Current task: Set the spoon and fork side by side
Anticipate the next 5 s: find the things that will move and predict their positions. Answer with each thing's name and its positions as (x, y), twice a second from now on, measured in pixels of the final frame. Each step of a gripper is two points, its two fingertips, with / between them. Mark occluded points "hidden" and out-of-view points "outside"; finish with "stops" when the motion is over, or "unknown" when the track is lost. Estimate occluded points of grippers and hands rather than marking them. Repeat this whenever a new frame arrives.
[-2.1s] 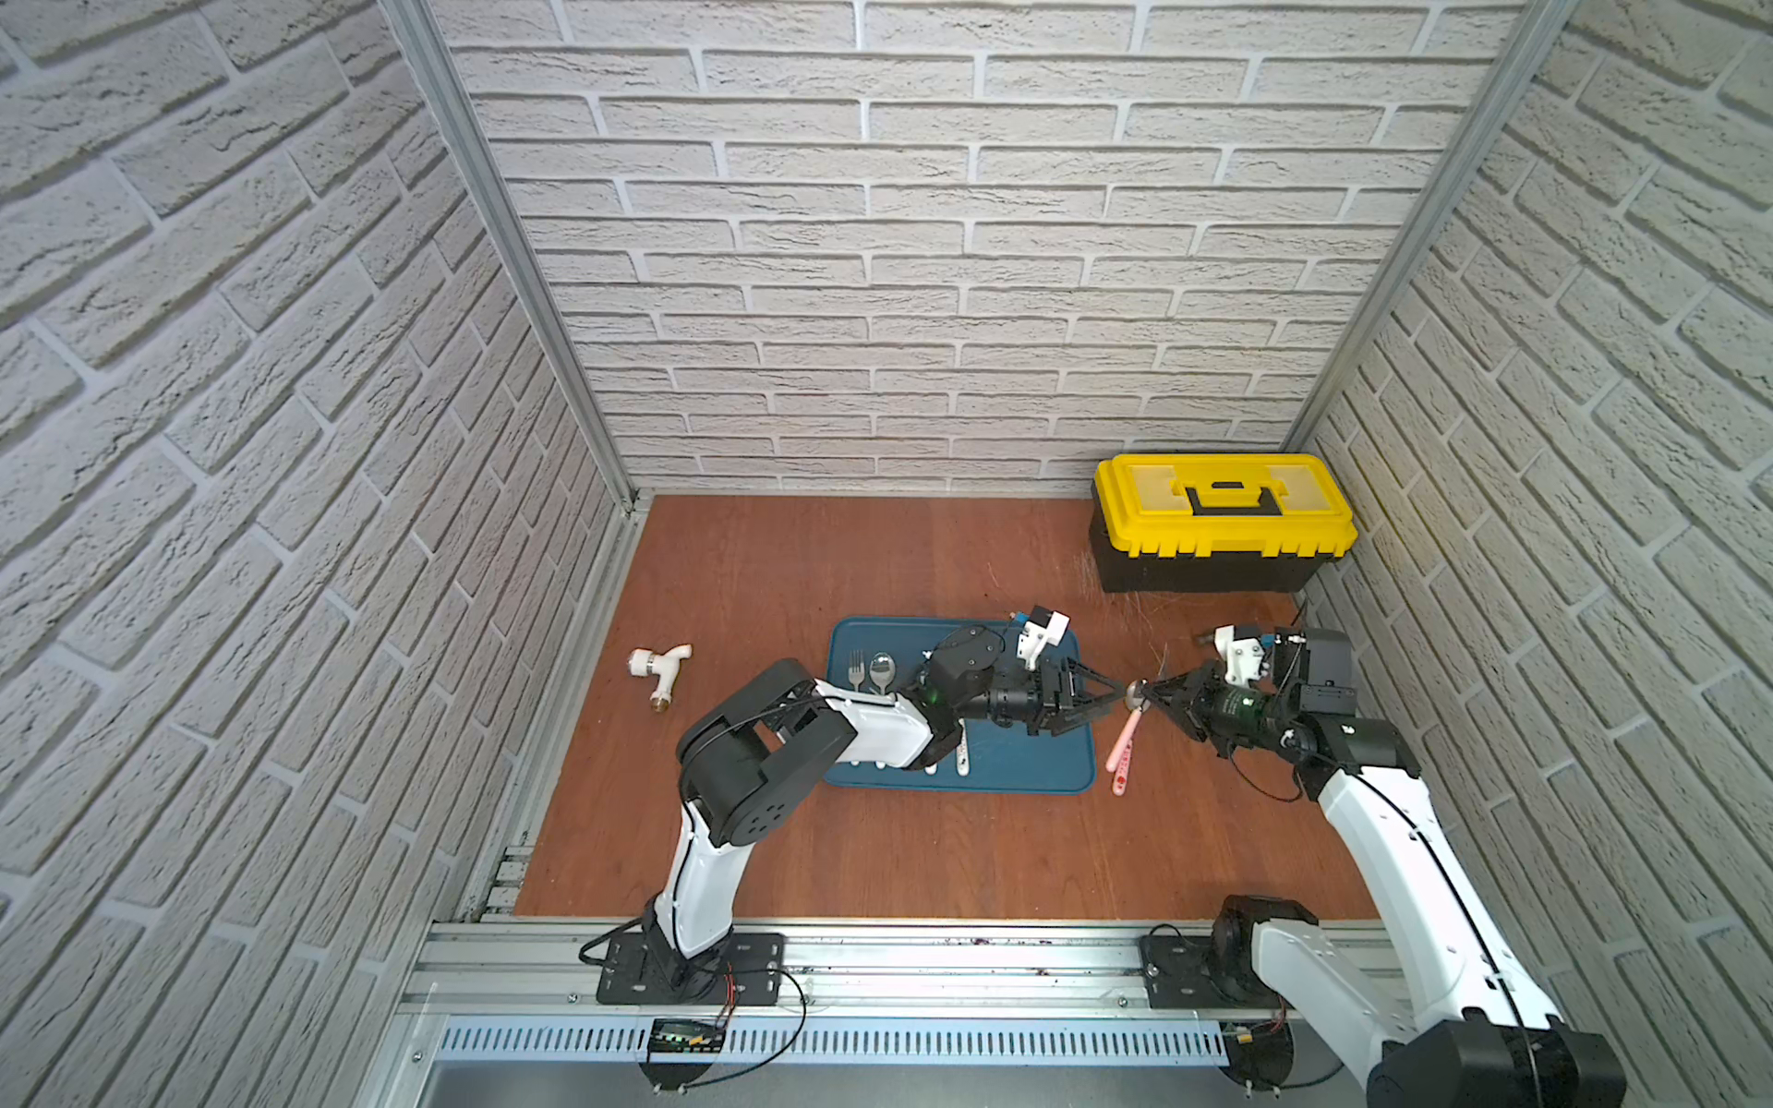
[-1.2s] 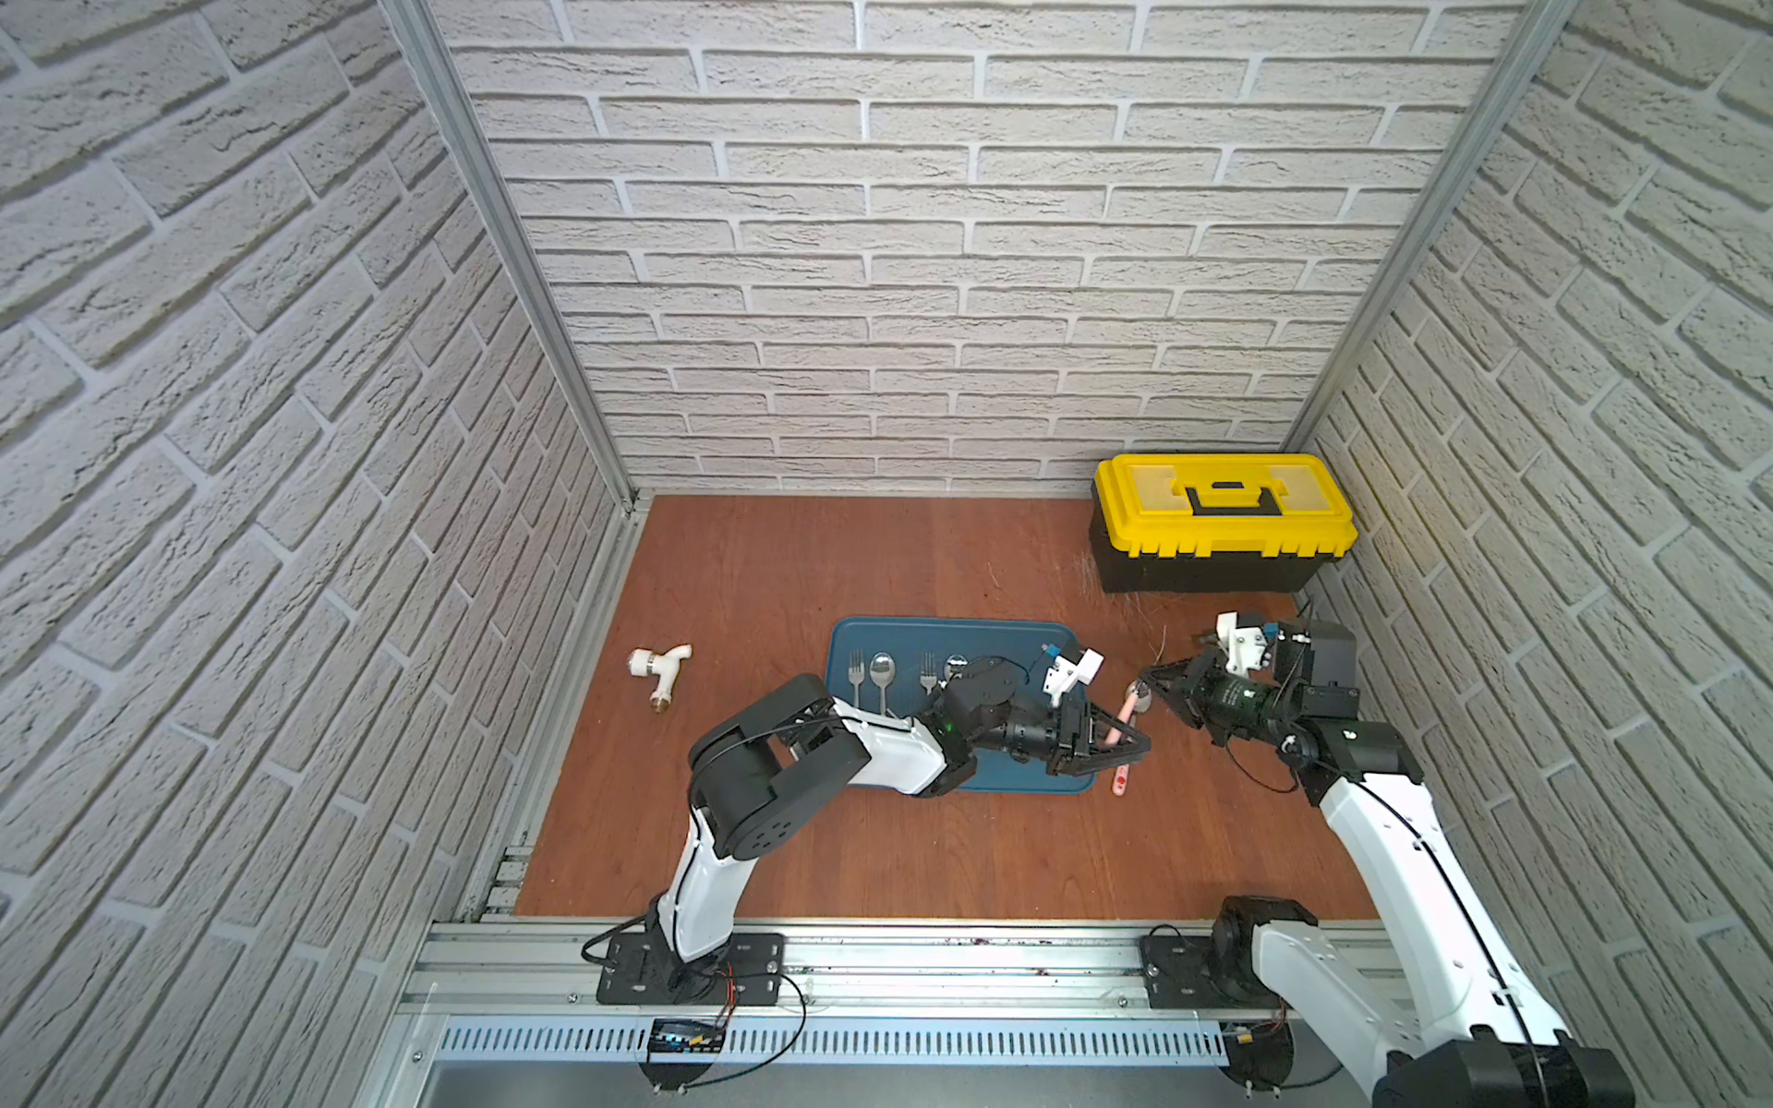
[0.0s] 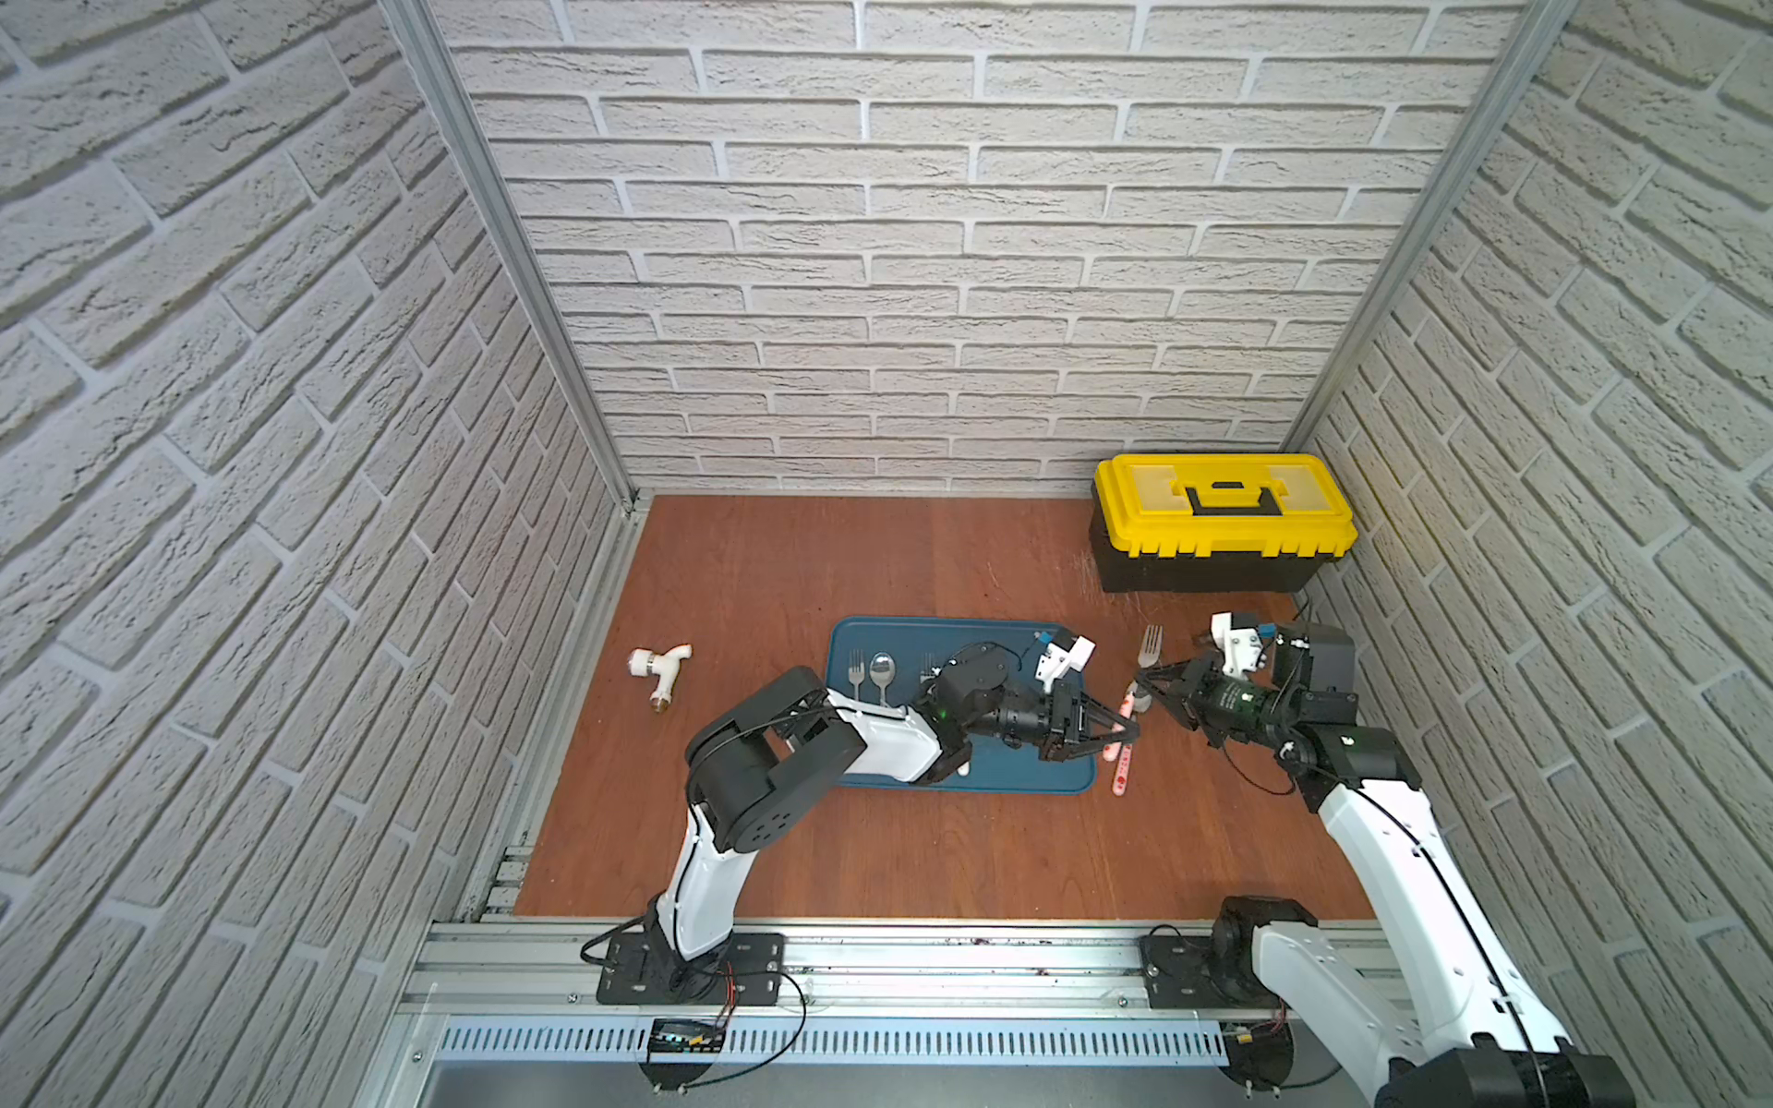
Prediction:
pink-handled fork: (1130, 692) (1123, 699) (1104, 703) (1097, 704) (1089, 701) (1078, 709) (1072, 710) (1070, 712) (1068, 712) (1065, 714) (1032, 712)
robot's left gripper: (1136, 742)/(1139, 738) (1128, 749)/(1132, 746) (1102, 748)/(1110, 748) (1094, 751)/(1102, 751) (1086, 747)/(1095, 748) (1058, 754)/(1068, 757) (1053, 752)/(1063, 755) (1048, 756)/(1059, 760) (1045, 757)/(1059, 763) (1035, 759)/(1060, 767) (930, 709)/(959, 717)
robot's right gripper: (1135, 676)/(1136, 677) (1133, 674)/(1147, 693) (1132, 689)/(1143, 704) (1110, 685)/(1119, 699) (1092, 707)/(1102, 718) (1084, 713)/(1097, 722) (1056, 716)/(1069, 725) (1052, 720)/(1057, 723) (1051, 720)/(1056, 724) (1059, 722)/(1064, 726) (1029, 715)/(1035, 717)

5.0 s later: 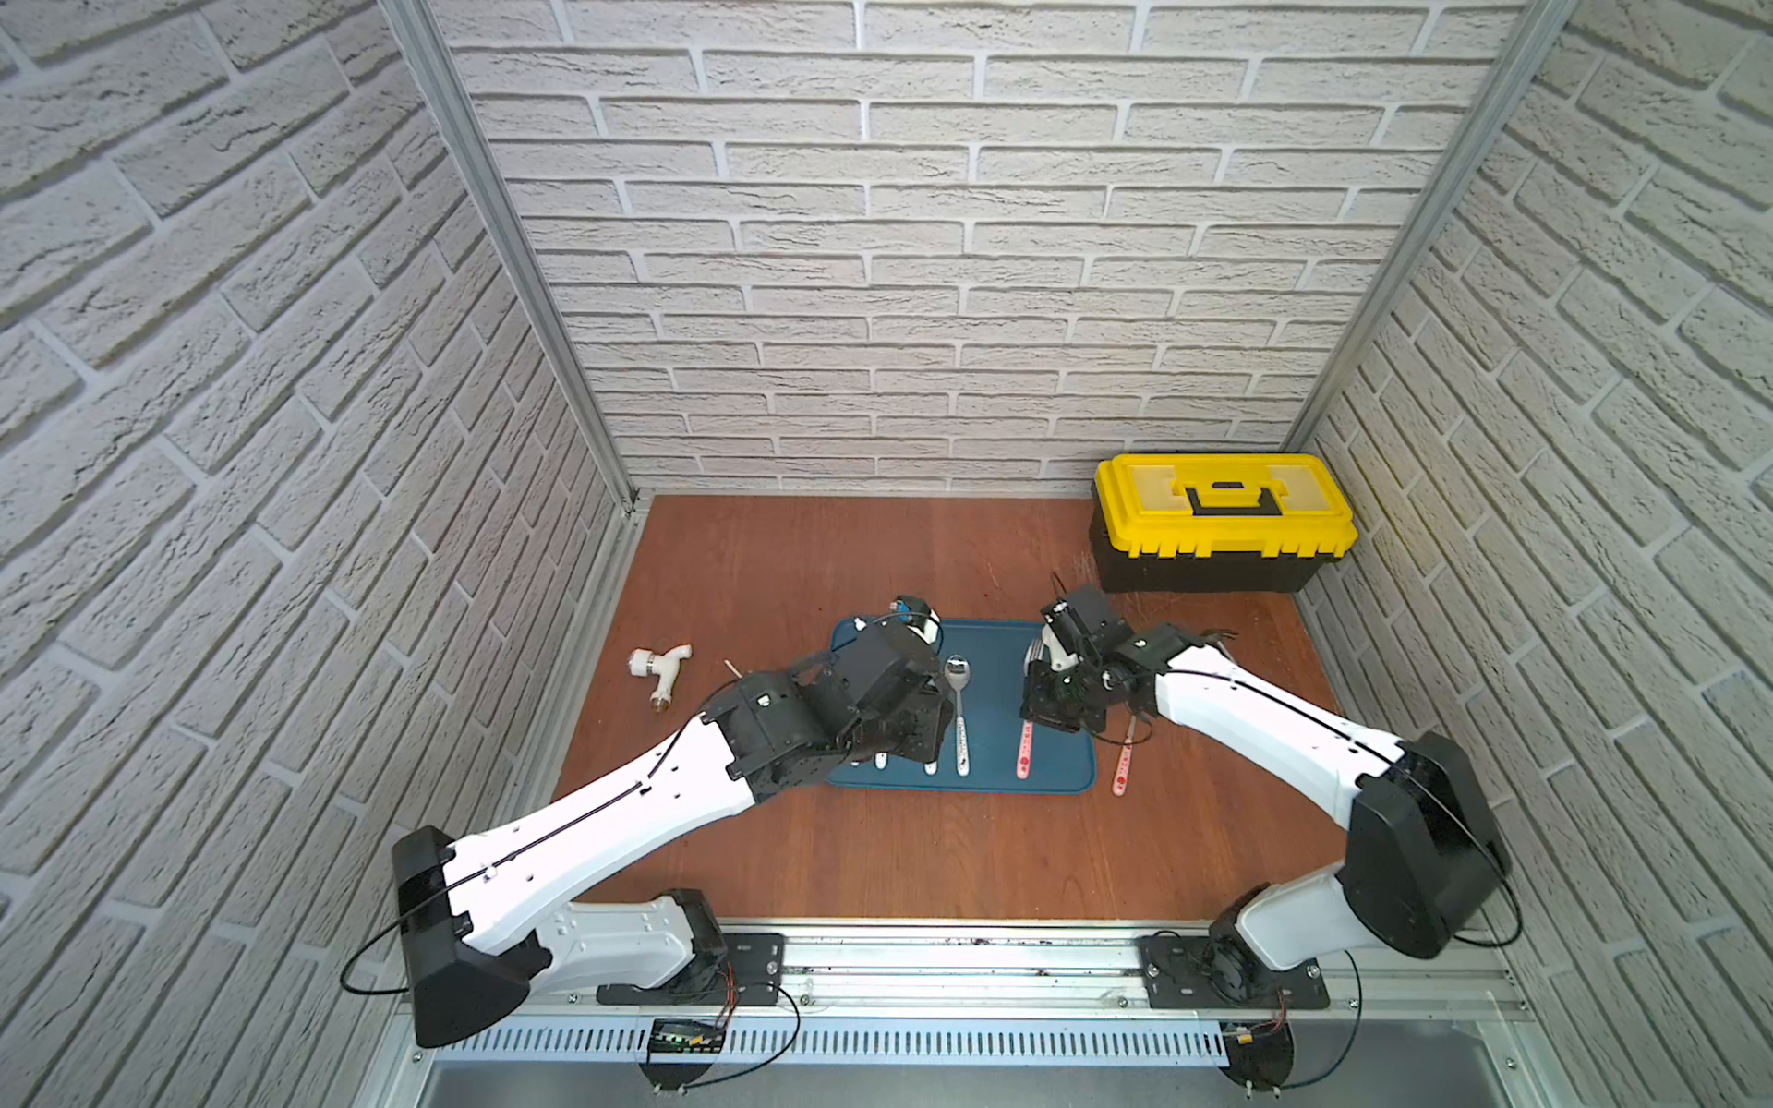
robot's right gripper: (1023, 714)/(1028, 716) (1007, 723)/(1013, 723) (1000, 714)/(1005, 715) (1005, 721)/(1011, 721) (1005, 716)/(1012, 717) (1002, 714)/(1008, 714) (996, 713)/(1010, 715) (1031, 683)/(1051, 686) (1125, 755)/(1151, 762) (1115, 765)/(1134, 771) (1117, 763)/(1126, 767)

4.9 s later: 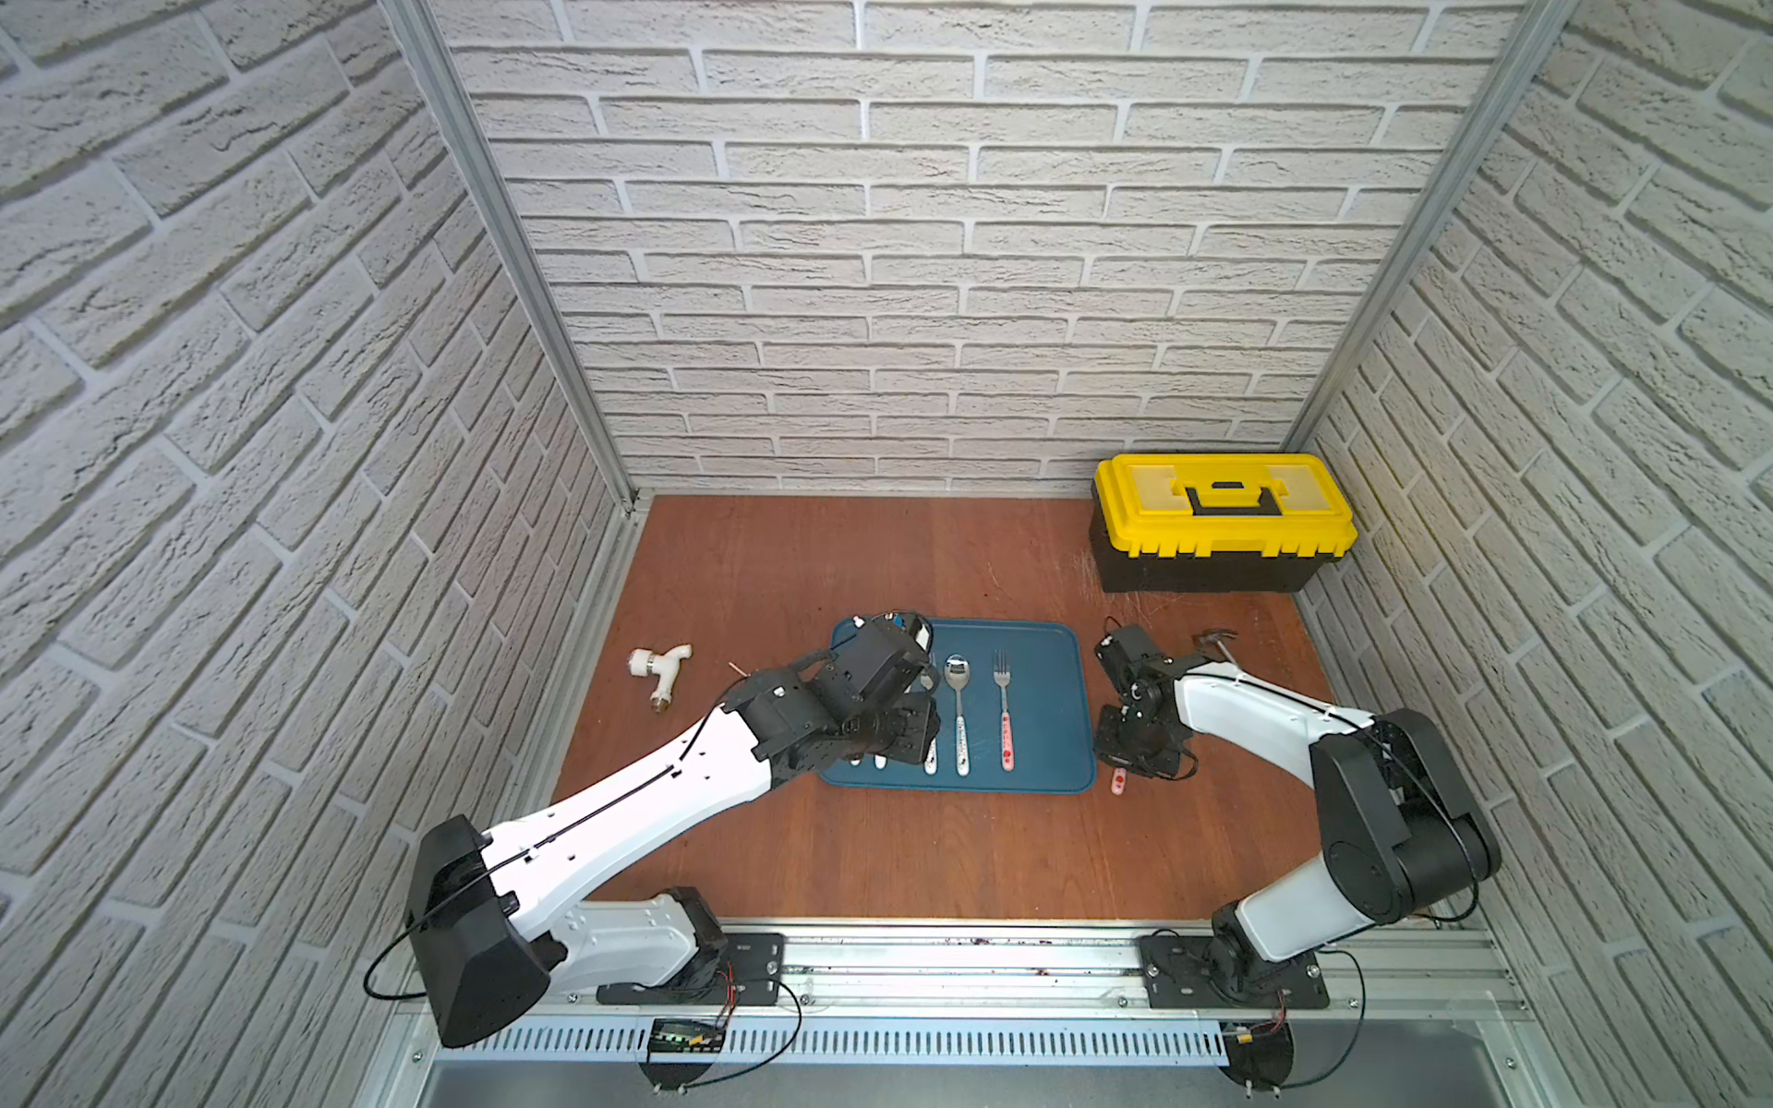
pink-handled spoon: (1127, 737) (1099, 717) (1047, 715) (1037, 711) stops
robot's left gripper: (907, 718)/(937, 725) (914, 708)/(944, 714) (913, 706)/(943, 712) (909, 704)/(939, 711) (908, 704)/(939, 711) (908, 704)/(939, 711) (907, 705)/(939, 712) (813, 625)/(891, 633) (657, 654)/(726, 641) (676, 663)/(741, 658) (684, 646)/(749, 645)
robot's right gripper: (1117, 764)/(1126, 768) (1087, 738)/(1097, 739) (1041, 742)/(1050, 743) (1024, 737)/(1034, 737) (1026, 740)/(1035, 741) (1024, 741)/(1038, 742) (1026, 735)/(1047, 736) (1092, 636)/(1169, 642) (1141, 626)/(1214, 614) (1158, 634)/(1226, 631) (1138, 648)/(1200, 650)

